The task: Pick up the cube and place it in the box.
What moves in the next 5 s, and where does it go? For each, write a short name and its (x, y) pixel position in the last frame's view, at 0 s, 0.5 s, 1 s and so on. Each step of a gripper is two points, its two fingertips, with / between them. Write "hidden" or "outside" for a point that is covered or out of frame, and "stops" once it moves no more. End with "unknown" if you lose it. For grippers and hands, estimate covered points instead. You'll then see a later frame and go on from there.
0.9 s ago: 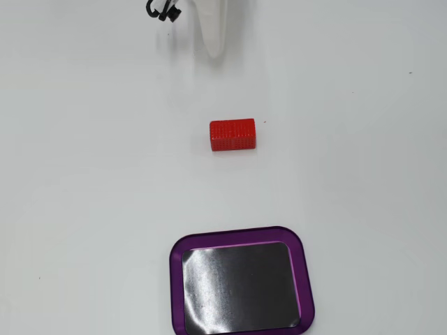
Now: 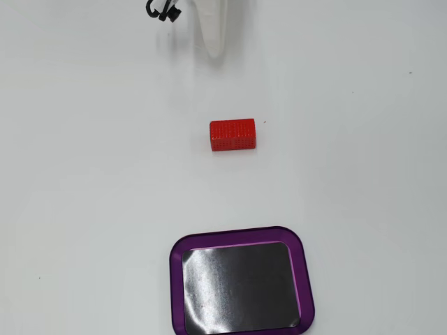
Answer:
red block: (233, 135) (233, 135) (233, 135) (233, 135) (233, 134) (233, 131) (232, 128) (233, 108) (249, 142) (263, 248) (262, 261)
white robot gripper: (214, 57)/(215, 53) (205, 51)/(207, 50) (204, 60)/(207, 59) (214, 103)/(215, 93) (218, 147)/(218, 122) (233, 152)/(230, 122) (253, 142)/(248, 119) (262, 119)/(254, 100) (287, 148)/(270, 132) (298, 257)/(283, 236) (295, 271)/(284, 248)

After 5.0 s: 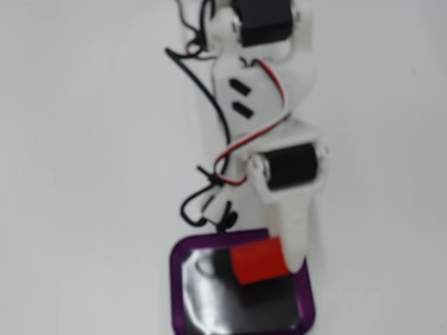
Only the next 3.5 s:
red block: (262, 261) (265, 270) stops
white robot gripper: (295, 271)/(284, 248) (292, 253)/(281, 229) (288, 158)/(277, 142) (254, 93)/(250, 86) (236, 44)/(236, 40) (229, 32)/(230, 29) (225, 43)/(226, 39) (220, 54)/(222, 50)

